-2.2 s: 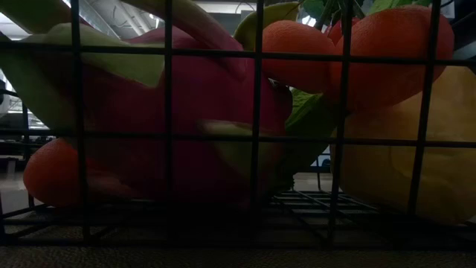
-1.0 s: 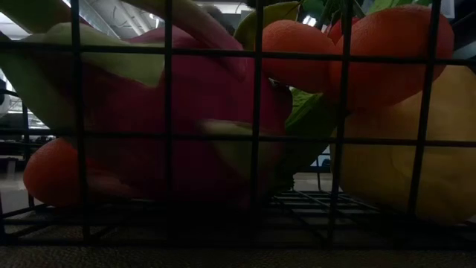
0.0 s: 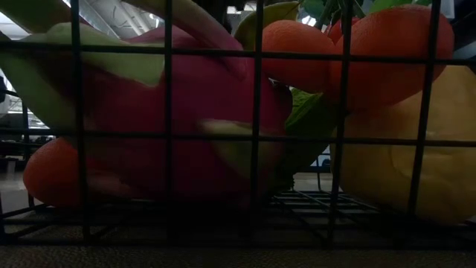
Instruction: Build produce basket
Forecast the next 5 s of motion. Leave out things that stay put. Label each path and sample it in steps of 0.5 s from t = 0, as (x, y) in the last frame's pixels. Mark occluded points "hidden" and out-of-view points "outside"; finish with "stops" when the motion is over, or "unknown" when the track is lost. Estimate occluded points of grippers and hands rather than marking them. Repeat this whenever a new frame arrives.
dark wrinkled avocado: hidden hidden (150, 3) (124, 14) (118, 18) (117, 19) (114, 20) (112, 22) (119, 30) stops

